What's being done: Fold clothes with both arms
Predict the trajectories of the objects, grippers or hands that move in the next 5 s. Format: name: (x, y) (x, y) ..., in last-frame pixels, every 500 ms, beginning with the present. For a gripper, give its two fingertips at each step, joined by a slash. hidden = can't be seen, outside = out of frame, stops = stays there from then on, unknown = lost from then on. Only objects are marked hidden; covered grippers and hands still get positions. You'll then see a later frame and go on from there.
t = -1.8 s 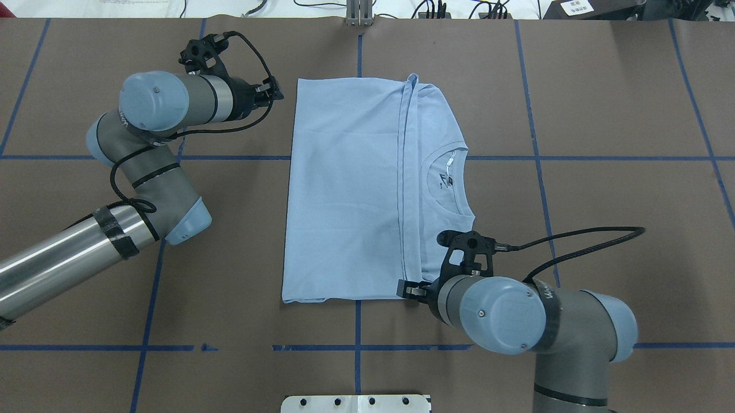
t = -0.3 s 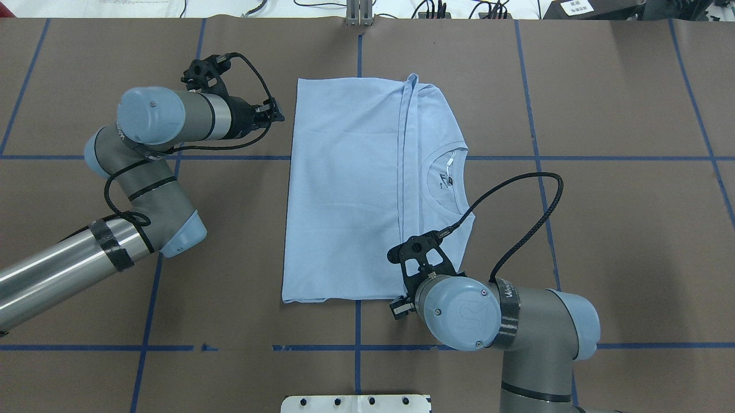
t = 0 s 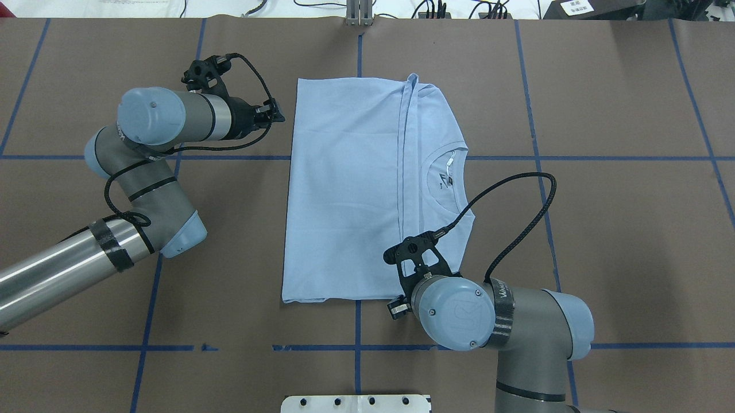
light blue T-shirt: (373, 192) (373, 192) (375, 192) (381, 195) (387, 199) stops
robot's left gripper: (270, 122)/(283, 116) (270, 123)/(283, 117) (273, 126)/(287, 120) (280, 131)/(293, 124) (281, 131)/(295, 124) (282, 131)/(295, 124) (283, 133)/(296, 126) stops
robot's right gripper: (410, 295)/(429, 286) (417, 289)/(417, 288) (435, 281)/(435, 281) (460, 289)/(460, 288) (469, 294)/(470, 293) (458, 299)/(483, 291) (444, 278)/(469, 270) (439, 250)/(460, 243) (445, 248)/(452, 245) (443, 246)/(446, 245) (436, 250)/(451, 243)

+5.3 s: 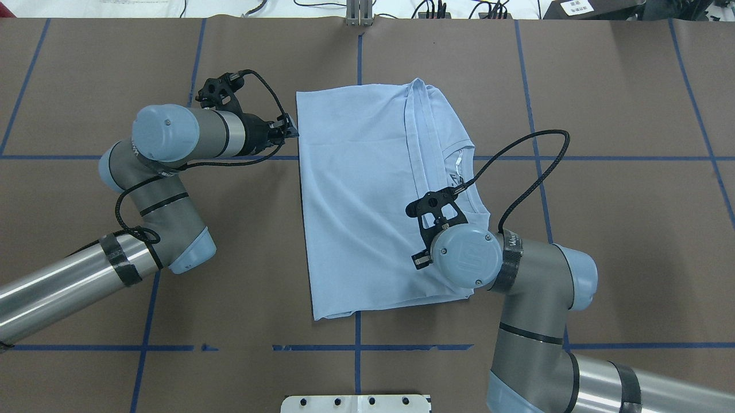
robot's right gripper: (438, 249)/(448, 245) (444, 245)/(444, 245) (458, 241)/(459, 240) (467, 247)/(468, 247) (458, 252)/(479, 245) (447, 252)/(477, 252) (453, 255)/(481, 268) (462, 267)/(488, 283) (464, 273)/(483, 284) stops

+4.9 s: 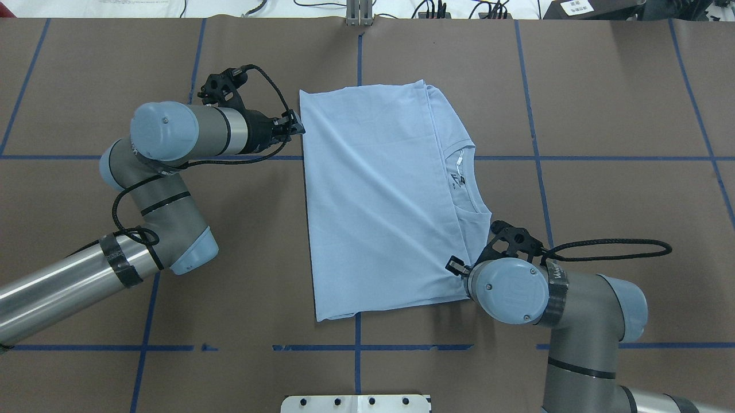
robot's left gripper: (291, 135)/(304, 128) (291, 135)/(304, 128) (291, 135)/(304, 128) (297, 141)/(310, 134) (297, 211)/(310, 201) (298, 289)/(313, 278) (301, 332)/(317, 320) (305, 338)/(321, 327) (304, 330)/(320, 318) stops
robot's right gripper: (467, 275)/(484, 285) (468, 277)/(484, 286) (472, 282)/(475, 284) (466, 284)/(469, 285) (467, 284)/(468, 285) (463, 289)/(464, 290) stops

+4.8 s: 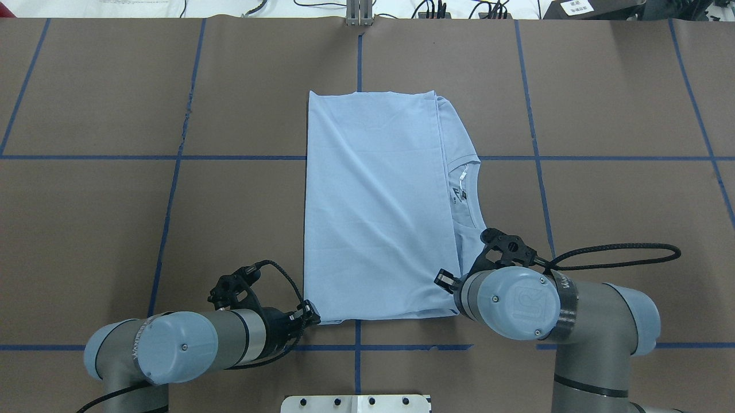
light blue T-shirt: (390, 208) (390, 208) (390, 208) (389, 207) (386, 198) (384, 190) (383, 184) (381, 179) (380, 174) stops
robot's left gripper: (302, 329)/(319, 317) (306, 328)/(320, 318) (313, 317)/(315, 316) (319, 312)/(319, 312) (329, 307)/(330, 307) (318, 224)/(319, 223) (313, 166)/(313, 166) (308, 128)/(308, 127) (275, 103)/(293, 92) (237, 99)/(270, 84) (86, 77)/(125, 76)
robot's right gripper: (459, 293)/(461, 294) (460, 293)/(461, 294) (459, 292)/(461, 293) (458, 292)/(460, 293) (461, 281)/(463, 282) (451, 214)/(453, 215) (444, 166)/(445, 167) (435, 139)/(436, 139) (457, 91)/(477, 94) (507, 67)/(546, 73) (658, 43)/(697, 50)

